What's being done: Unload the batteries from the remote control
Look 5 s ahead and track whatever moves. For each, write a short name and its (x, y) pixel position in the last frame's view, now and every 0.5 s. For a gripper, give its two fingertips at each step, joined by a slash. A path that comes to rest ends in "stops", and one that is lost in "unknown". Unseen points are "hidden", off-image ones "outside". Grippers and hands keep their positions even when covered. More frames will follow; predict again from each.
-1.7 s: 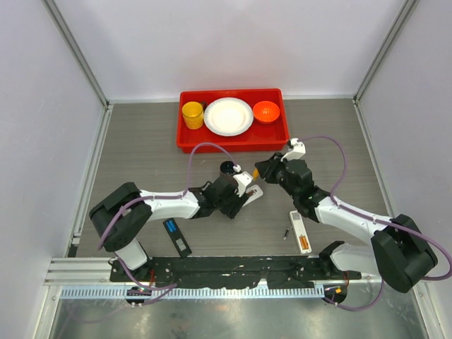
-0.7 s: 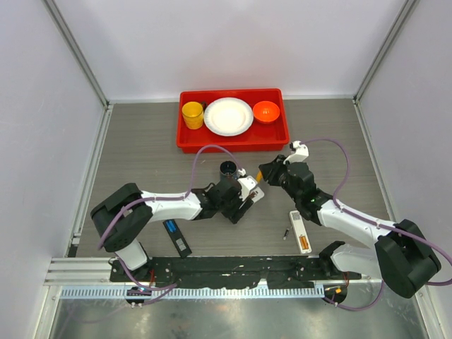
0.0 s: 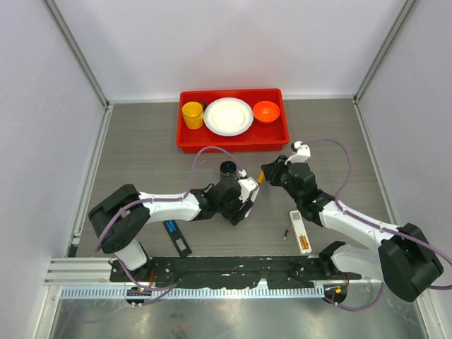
white remote control: (249, 201) (249, 201) (248, 201) (248, 201) (249, 201) (249, 201) (250, 200) (250, 199) (250, 200) (256, 204) (261, 207)
orange-handled screwdriver: (261, 178) (263, 179) (265, 180) (269, 181) (276, 185) (282, 188) (283, 191) (282, 192) (280, 191) (277, 190) (276, 190)
small dark battery: hidden hidden (245, 196) (245, 196) hidden hidden hidden (247, 202) hidden hidden (261, 210)
robot's left gripper: (233, 205)/(243, 216) (244, 217)/(252, 227) (228, 198)/(232, 200) (242, 208)/(242, 209) (251, 211)/(251, 212) (262, 200)/(262, 200) (260, 190)/(262, 192) (235, 190)/(245, 198) (244, 195)/(254, 203) (251, 202)/(259, 207) (254, 206)/(262, 211)
robot's right gripper: (263, 167)/(267, 167) (267, 166)/(271, 167) (270, 168)/(274, 168) (271, 170)/(275, 170) (278, 169)/(282, 170) (288, 175)/(293, 176) (289, 178)/(293, 179) (287, 180)/(291, 181) (284, 179)/(288, 180) (281, 177)/(285, 178) (280, 177)/(284, 178)

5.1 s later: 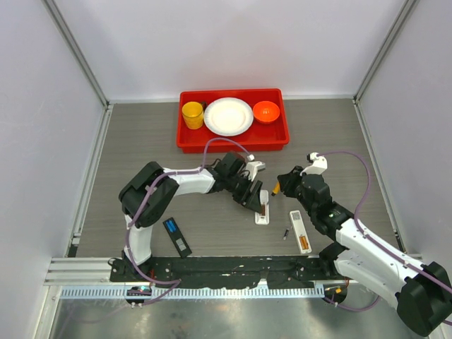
robot's left gripper: (255, 207)/(262, 212) (258, 211)/(264, 215) (255, 211)/(256, 212) (255, 213)/(255, 214) (257, 214)/(257, 215) stops
robot's right gripper: (280, 177)/(284, 178) (279, 177)/(283, 177) (278, 177)/(282, 178) (277, 181)/(281, 182) (278, 181)/(282, 182) (278, 184)/(282, 185) (277, 184)/(281, 185) (280, 187)/(283, 189) (278, 186)/(282, 188) (276, 185)/(279, 186) (274, 184)/(278, 186)

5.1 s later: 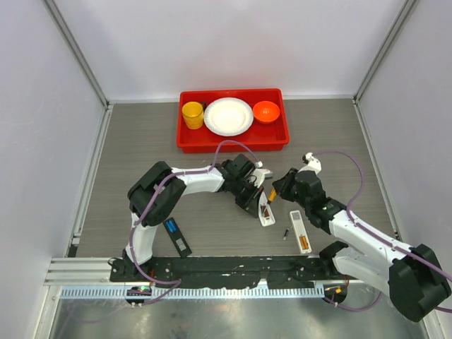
orange-handled screwdriver: (272, 196) (269, 194) (266, 191) (264, 190) (266, 187) (269, 187) (271, 189) stops
small dark battery: (263, 210) (260, 209) (256, 207) (253, 206) stops
robot's left gripper: (258, 216)/(258, 216) (258, 216)/(258, 216) (256, 212)/(256, 212) (250, 206)/(250, 206) (236, 203)/(239, 205) (215, 180)/(235, 191) (198, 180)/(221, 186) (167, 198)/(193, 191) (157, 229)/(179, 217) (162, 234)/(182, 224) (172, 230)/(182, 225)
robot's right gripper: (274, 184)/(278, 185) (272, 180)/(276, 181) (269, 179)/(273, 180) (266, 177)/(270, 178) (270, 172)/(273, 173) (273, 172)/(277, 173) (275, 175)/(279, 176) (276, 179)/(279, 180) stops

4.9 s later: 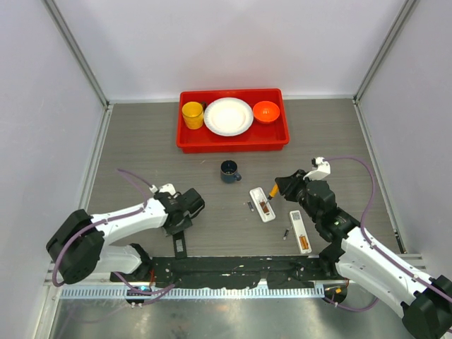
white remote control: (262, 205) (262, 205) (262, 205) (262, 205) (263, 205) (263, 205) (263, 205) (265, 206) (270, 208) stops
black remote with blue batteries: (179, 237) (184, 230) (196, 222) (208, 214) (220, 205) (223, 204) (230, 202) (244, 200) (257, 200) (259, 201) (255, 201)
orange-handled screwdriver: (273, 191) (273, 193) (274, 195) (274, 197) (275, 198) (274, 197) (277, 195) (280, 195) stops
robot's left gripper: (171, 230)/(182, 225) (178, 221)/(187, 219) (206, 198)/(215, 200) (220, 194)/(233, 200) (211, 198)/(228, 207) (215, 204)/(226, 209) (224, 202)/(232, 207) (238, 200)/(246, 205) (252, 201)/(260, 206) (254, 199)/(261, 206) (246, 197)/(255, 206)
robot's right gripper: (277, 180)/(281, 180) (277, 181)/(281, 182) (279, 182)/(283, 183) (280, 184)/(284, 186) (278, 186)/(282, 187) (278, 184)/(282, 184) (280, 182)/(284, 182) (285, 182)/(289, 183) (288, 182)/(292, 183) (288, 183)/(292, 184) (285, 184)/(289, 185)

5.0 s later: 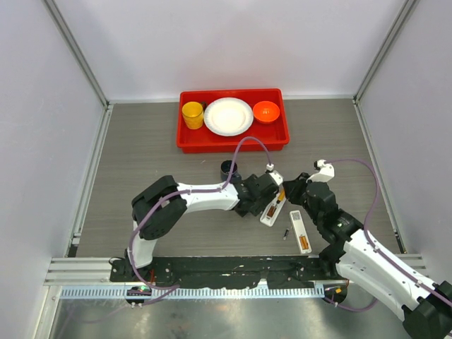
black remote with blue batteries: (255, 201) (254, 200) (252, 198) (252, 198) (251, 198) (251, 197) (250, 195) stops
orange-handled screwdriver: (281, 196) (278, 193) (276, 186) (277, 177) (276, 172) (275, 173) (276, 174) (278, 175) (276, 171) stops
robot's left gripper: (244, 196)/(255, 207) (234, 198)/(248, 210) (237, 200)/(245, 206) (236, 199)/(244, 205) (235, 198)/(248, 209) (233, 195)/(246, 206) (235, 196)/(244, 203) stops
robot's right gripper: (285, 184)/(289, 185) (283, 182)/(287, 183) (280, 172)/(284, 173) (283, 164)/(287, 165) (282, 160)/(285, 161) (281, 161)/(284, 162) (281, 161)/(285, 163) (284, 163)/(287, 165) (281, 157)/(285, 159) (279, 157)/(282, 158) (277, 157)/(280, 158)

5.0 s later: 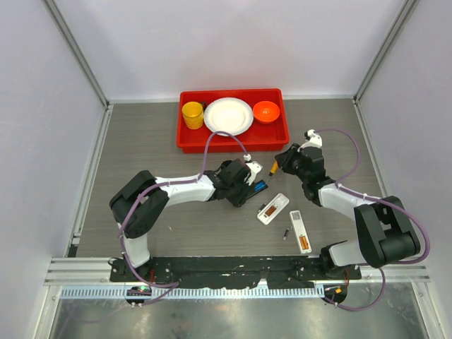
orange-handled screwdriver: (273, 169) (273, 169) (264, 171) (268, 170) (274, 167) (274, 168) (273, 168) (273, 168) (272, 169) (271, 169) (264, 174)
robot's right gripper: (277, 157)/(280, 158) (275, 157)/(279, 158) (267, 160)/(269, 161) (273, 157)/(277, 158) (279, 156)/(282, 157) (278, 156)/(281, 158) (276, 157)/(280, 158) (275, 157)/(279, 158) (274, 158)/(277, 159) (273, 158)/(276, 159) (268, 163)/(271, 164)

